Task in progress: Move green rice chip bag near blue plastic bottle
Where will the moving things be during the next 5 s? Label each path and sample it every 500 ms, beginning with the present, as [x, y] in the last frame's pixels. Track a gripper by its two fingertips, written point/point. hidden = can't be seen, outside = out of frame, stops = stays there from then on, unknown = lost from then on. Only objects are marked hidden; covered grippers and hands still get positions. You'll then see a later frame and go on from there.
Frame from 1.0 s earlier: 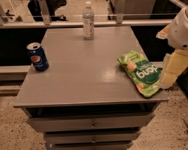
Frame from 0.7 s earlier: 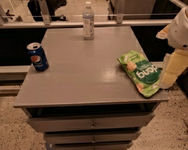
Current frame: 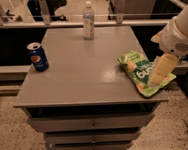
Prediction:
green rice chip bag: [145, 73] [145, 73] [145, 73] [145, 73] [143, 71] [141, 66] [141, 62] [137, 59] [128, 53] [118, 45] [114, 41]
robot gripper with yellow fingers: [151, 85]/[152, 40] [137, 81]/[146, 44] [129, 78]/[143, 51] [128, 77]/[143, 55] [128, 73]/[138, 60] [131, 64]/[134, 59] [132, 59]/[135, 56] [129, 57]/[132, 53] [120, 51]/[123, 48] [112, 43]/[114, 40] [108, 40]/[110, 37]

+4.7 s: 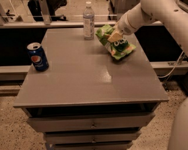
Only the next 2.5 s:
green rice chip bag: [115, 42] [114, 41] [112, 39] stops
robot gripper with yellow fingers: [109, 41]/[111, 37] [107, 40]/[110, 37] [106, 39]/[108, 36] [105, 39]/[107, 36] [103, 42]/[108, 33] [102, 45]/[110, 29]

